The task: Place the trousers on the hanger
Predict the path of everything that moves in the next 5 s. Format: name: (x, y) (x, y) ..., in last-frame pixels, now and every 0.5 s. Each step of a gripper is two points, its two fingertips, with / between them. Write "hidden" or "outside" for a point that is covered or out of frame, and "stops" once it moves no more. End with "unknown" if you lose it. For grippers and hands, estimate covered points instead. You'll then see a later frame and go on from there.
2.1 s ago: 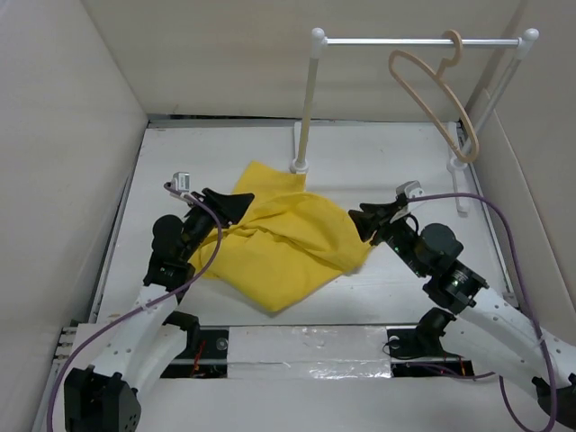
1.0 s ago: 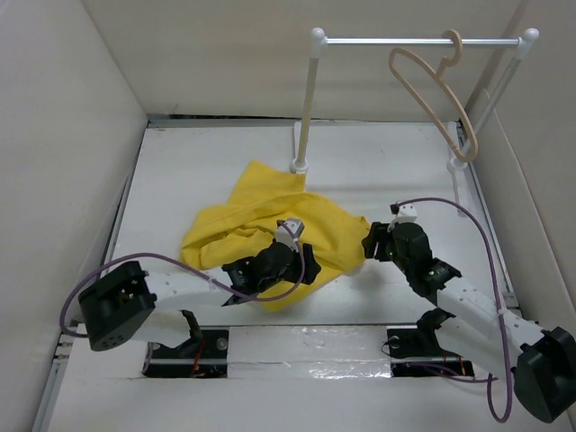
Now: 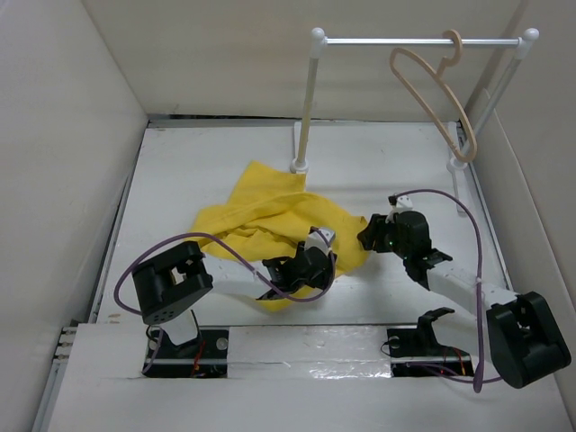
yellow trousers: (275, 236) (275, 236) (274, 236) (280, 233) (292, 230) (314, 246) (347, 256) (358, 260) (356, 261) (356, 261) (361, 261)
robot's left gripper: (316, 268)/(331, 275) (322, 269)/(324, 270) (317, 269)/(319, 270) (312, 268)/(315, 269) (291, 244)/(293, 244) (321, 296)/(323, 298) (397, 296)/(414, 319) (312, 260)/(326, 264) (240, 214)/(243, 213) (240, 211)/(260, 213) (231, 202)/(253, 203)
robot's right gripper: (358, 234)/(370, 234) (363, 231)/(363, 231) (354, 235)/(365, 234) (359, 231)/(359, 231) (391, 187)/(391, 187) (414, 197)/(414, 197) (444, 177)/(459, 185) (360, 212)/(360, 212) (255, 262)/(264, 239) (242, 282)/(244, 260) (248, 276)/(248, 276)

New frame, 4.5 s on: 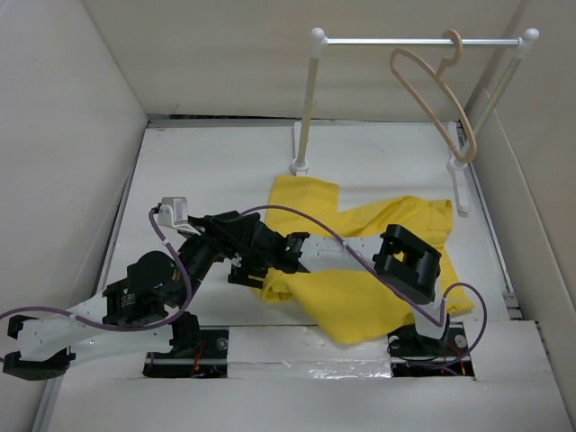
yellow trousers: (356, 261) (361, 261) (365, 261) (362, 259) (356, 259) (356, 259) (356, 259) (356, 258) (348, 252) (331, 249) (329, 261)
robot's left gripper: (240, 211)/(260, 213) (231, 202)/(253, 203) (272, 198)/(299, 200) (274, 229)/(297, 228) (254, 216)/(275, 208) (264, 200)/(283, 195) (264, 194)/(283, 193) (276, 191)/(279, 191) (240, 108)/(243, 106) (104, 148)/(114, 127) (177, 155)/(190, 145)
robot's right gripper: (242, 282)/(244, 260) (248, 276)/(248, 276) (337, 170)/(337, 170) (371, 189)/(371, 189) (368, 199)/(368, 199) (373, 203)/(373, 203) (375, 205)/(375, 205) (375, 205)/(375, 205) (329, 199)/(329, 199) (244, 222)/(244, 222) (243, 256)/(243, 256)

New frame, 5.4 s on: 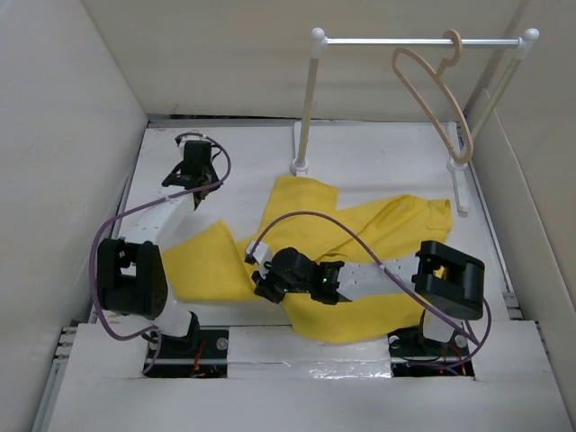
yellow trousers: (329, 263) (329, 263) (329, 263) (331, 260) (340, 245) (339, 239) (340, 239) (331, 256) (313, 253) (311, 258) (310, 258)
robot's left gripper: (209, 184)/(213, 183) (214, 219)/(231, 216) (220, 230)/(233, 227) (226, 199)/(228, 198) (179, 87)/(182, 85) (202, 89)/(205, 87) (207, 96)/(210, 95) (202, 98)/(205, 96) (173, 59)/(176, 57) (172, 62)/(175, 60) (167, 78)/(170, 76)
robot's right gripper: (254, 290)/(255, 289) (260, 279)/(266, 269) (285, 231)/(293, 222) (293, 238)/(293, 238) (258, 279)/(266, 261) (246, 275)/(258, 255) (257, 270)/(257, 270) (294, 244)/(294, 244) (306, 279)/(306, 279) (277, 352)/(278, 332) (362, 192)/(366, 191)

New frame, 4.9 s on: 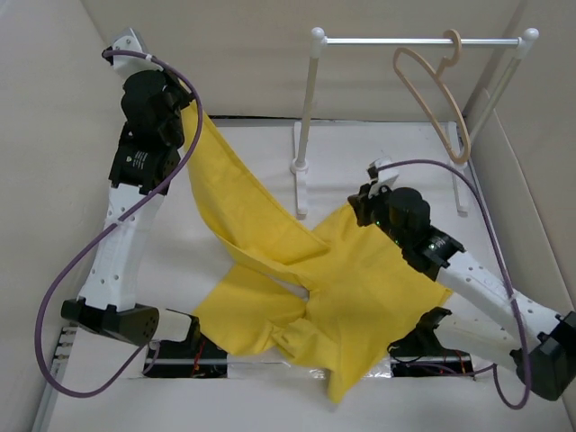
yellow trousers: (311, 258) (309, 258) (317, 259) (327, 257) stops
robot's left gripper: (170, 75)/(173, 73) (166, 89)/(169, 87) (175, 98)/(177, 96) (130, 121)/(132, 118) (123, 160)/(125, 158) (131, 168)/(133, 166) (140, 164)/(155, 150) (171, 129)/(174, 127) (180, 137)/(187, 134) (174, 139)/(183, 136) (175, 140)/(184, 136)
robot's right gripper: (347, 198)/(347, 198) (398, 196)/(418, 202) (393, 200)/(393, 200) (444, 194)/(444, 194) (450, 188)/(450, 188) (448, 187)/(448, 187) (438, 167)/(453, 183) (350, 208)/(350, 208) (238, 314)/(242, 287) (231, 343)/(228, 316) (237, 350)/(233, 331)

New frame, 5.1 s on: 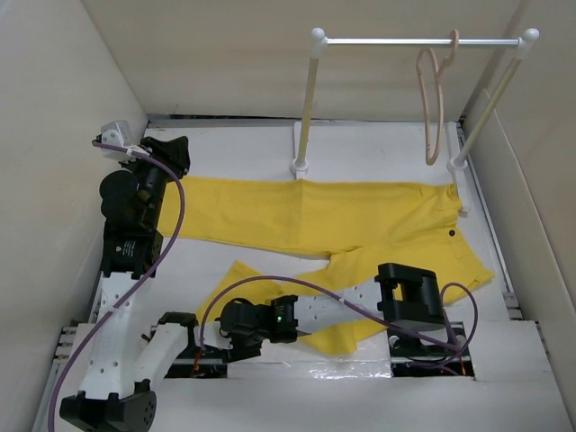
yellow trousers: (328, 253) (328, 253) (329, 239) (328, 240) (324, 241) stops
robot's left gripper: (175, 140)/(184, 136) (175, 141)/(185, 137) (192, 144)/(204, 140) (201, 148)/(212, 144) (193, 146)/(203, 141) (257, 205)/(268, 200) (250, 222)/(263, 208) (256, 234)/(267, 220) (263, 234)/(270, 223) (265, 225)/(266, 222) (245, 207)/(246, 205)
robot's right gripper: (238, 352)/(234, 334) (241, 343)/(241, 343) (283, 193)/(283, 193) (285, 176)/(285, 176) (313, 182)/(313, 182) (334, 207)/(334, 207) (341, 211)/(341, 211) (341, 211)/(341, 211) (339, 212)/(339, 212) (337, 210)/(337, 210) (327, 212)/(327, 212)

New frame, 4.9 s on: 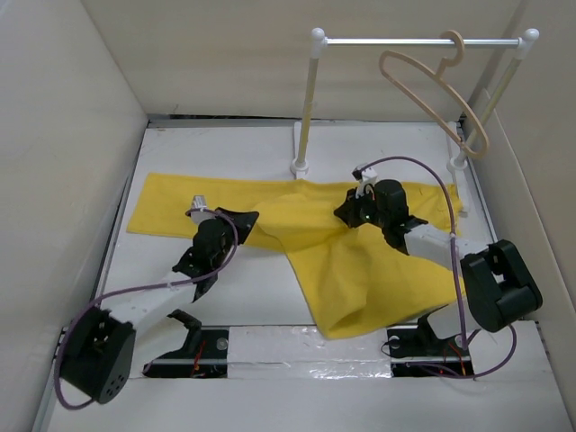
yellow trousers: (324, 241) (319, 243) (317, 243) (316, 242) (309, 235) (308, 233) (311, 233) (317, 235) (313, 230) (311, 218) (308, 208)
robot's left gripper: (254, 213)/(255, 212) (185, 204)/(186, 202) (170, 211)/(171, 210) (188, 214)/(189, 214) (197, 219)/(198, 218) (199, 220)/(201, 219) (196, 219)/(197, 218) (172, 216)/(173, 215) (126, 210)/(127, 208) (151, 199)/(153, 196) (127, 208)/(128, 205)
robot's right gripper: (335, 211)/(335, 211) (246, 199)/(257, 188) (395, 207)/(395, 207) (450, 253)/(453, 257) (429, 221)/(430, 223) (455, 232)/(467, 246) (464, 240)/(464, 240) (490, 248)/(490, 248) (494, 224)/(494, 224) (487, 187)/(487, 187) (476, 188)/(476, 188)

